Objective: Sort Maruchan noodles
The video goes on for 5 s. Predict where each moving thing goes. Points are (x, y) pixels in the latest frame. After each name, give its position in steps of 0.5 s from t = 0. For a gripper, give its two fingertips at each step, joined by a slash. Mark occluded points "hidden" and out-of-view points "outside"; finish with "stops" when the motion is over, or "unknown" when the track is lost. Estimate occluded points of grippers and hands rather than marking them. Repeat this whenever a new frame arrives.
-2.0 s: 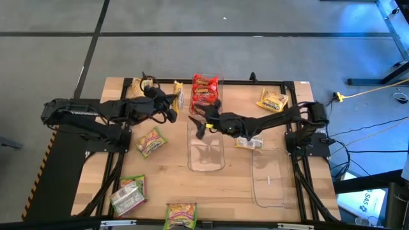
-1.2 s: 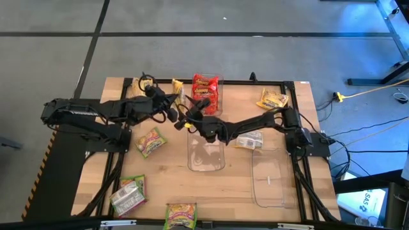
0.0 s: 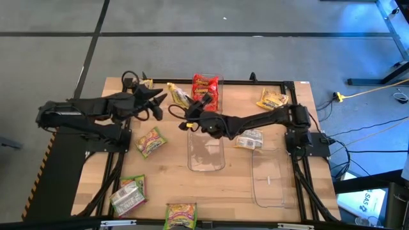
yellow noodle packet: (180, 96) (194, 106) (201, 116) (204, 125) (205, 128) stops
robot's left gripper: (163, 89)/(167, 94) (155, 101)/(158, 105) (168, 115)/(170, 120) (171, 119)/(173, 123) (172, 117)/(174, 121) (172, 118)/(174, 121) (173, 121)/(175, 125) (173, 124)/(174, 128) (173, 124)/(175, 128) (175, 124)/(176, 128) (176, 127)/(177, 131)
robot's right gripper: (182, 100)/(185, 97) (200, 104)/(202, 100) (207, 128)/(207, 124) (208, 128)/(207, 125) (209, 131)/(208, 127) (209, 131)/(209, 127) (211, 128)/(212, 118) (216, 127)/(217, 118) (230, 128)/(231, 118) (247, 125)/(250, 118) (247, 131)/(253, 123)

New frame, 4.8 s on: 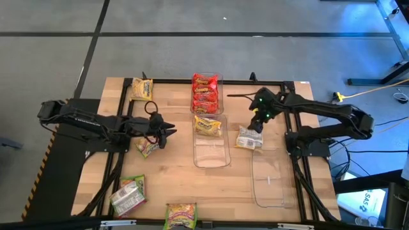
yellow noodle packet: (249, 139) (249, 140) (250, 142) (249, 141) (245, 129) (242, 118) (219, 119) (216, 132) (222, 137) (227, 138) (232, 138)
robot's left gripper: (176, 127)/(177, 131) (176, 128)/(177, 132) (176, 128)/(177, 132) (176, 127)/(177, 131) (175, 126)/(177, 130) (176, 120)/(178, 125) (179, 118)/(180, 127) (185, 118)/(186, 130) (185, 115)/(186, 126) (186, 122)/(185, 133) (190, 129)/(187, 139)
robot's right gripper: (247, 129)/(251, 122) (246, 135)/(251, 127) (247, 141)/(249, 135) (247, 140)/(247, 138) (249, 128)/(249, 128) (242, 114)/(242, 114) (222, 114)/(222, 114) (216, 128)/(216, 128) (220, 129)/(220, 129) (215, 126)/(215, 125) (234, 133)/(234, 132)

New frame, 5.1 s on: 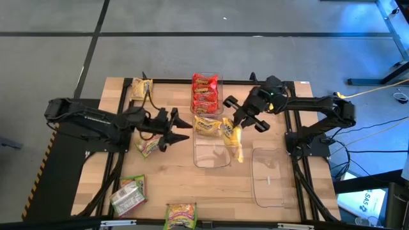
yellow noodle packet: (233, 138) (231, 136) (230, 137) (228, 137) (227, 135) (227, 135) (229, 132) (228, 128) (219, 125) (211, 122) (207, 122)
robot's left gripper: (193, 127)/(190, 136) (209, 123)/(205, 130) (226, 128)/(222, 135) (226, 137)/(219, 145) (225, 137)/(221, 142) (224, 140)/(222, 141) (225, 138)/(224, 140) (213, 125)/(213, 127) (196, 121)/(197, 123) stops
robot's right gripper: (236, 133)/(236, 133) (232, 129)/(231, 129) (234, 133)/(233, 132) (231, 130)/(230, 130) (225, 128)/(225, 128) (228, 129)/(222, 125) (251, 117)/(237, 111) (248, 115)/(236, 109) (217, 104)/(215, 95) (205, 114)/(205, 105) (201, 126)/(202, 116)

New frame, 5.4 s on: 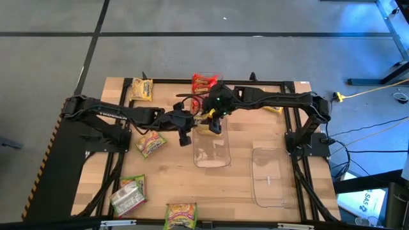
yellow noodle packet: (206, 123) (206, 123) (208, 125) (207, 134) (209, 136) stops
robot's left gripper: (197, 123)/(197, 125) (196, 123)/(197, 128) (181, 124)/(182, 129) (180, 126)/(181, 131) (181, 125)/(181, 130) (181, 128)/(181, 133) (183, 129)/(183, 134) (184, 130)/(184, 135) (184, 129)/(185, 134) (184, 126)/(185, 131) (184, 123)/(185, 128)
robot's right gripper: (201, 123)/(202, 116) (202, 121)/(202, 120) (207, 125)/(207, 124) (206, 133)/(206, 132) (208, 136)/(208, 131) (215, 135)/(215, 126) (249, 108)/(253, 103) (260, 109)/(267, 103) (267, 110)/(277, 103) (273, 105)/(276, 103) (271, 105)/(271, 105)

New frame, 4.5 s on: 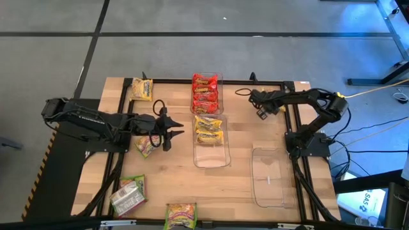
yellow noodle packet: (272, 102) hidden hidden (233, 114) (212, 126) (212, 152) (211, 153) (210, 154) stops
robot's left gripper: (184, 126)/(185, 131) (184, 123)/(185, 128) (185, 116)/(187, 122) (187, 119)/(189, 127) (191, 127)/(191, 132) (191, 127)/(191, 129) (190, 131)/(190, 137) (184, 144)/(184, 152) (180, 148)/(179, 156) stops
robot's right gripper: (273, 105)/(276, 103) (271, 105)/(271, 105) (255, 105)/(255, 105) (237, 111)/(237, 111) (225, 123)/(225, 123) (216, 135)/(216, 135) (217, 142)/(217, 138) (209, 152)/(209, 140) (211, 158)/(211, 151) (211, 156)/(211, 155) (208, 152)/(208, 152)

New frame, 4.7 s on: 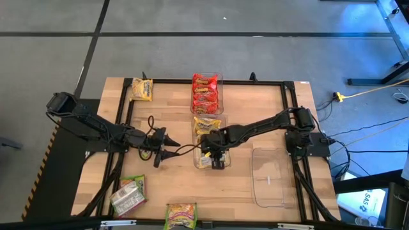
yellow noodle packet: (210, 156) (210, 156) (209, 157) (209, 156) (209, 156) (210, 156) (203, 159) (199, 158) stops
robot's left gripper: (181, 146)/(180, 154) (181, 146)/(180, 154) (181, 146)/(180, 154) (182, 144)/(181, 153) (185, 145)/(186, 153) (190, 145)/(191, 154) (190, 146)/(191, 154) (190, 146)/(191, 155) (190, 146)/(191, 154) (190, 146)/(191, 154) (190, 150)/(190, 158)
robot's right gripper: (211, 156)/(211, 156) (205, 151)/(205, 151) (214, 146)/(214, 145) (221, 154)/(221, 144) (220, 151)/(221, 148) (223, 153)/(224, 152) (212, 153)/(212, 153) (200, 153)/(200, 153) (191, 157)/(191, 155) (200, 155)/(202, 145) (193, 158)/(201, 151)

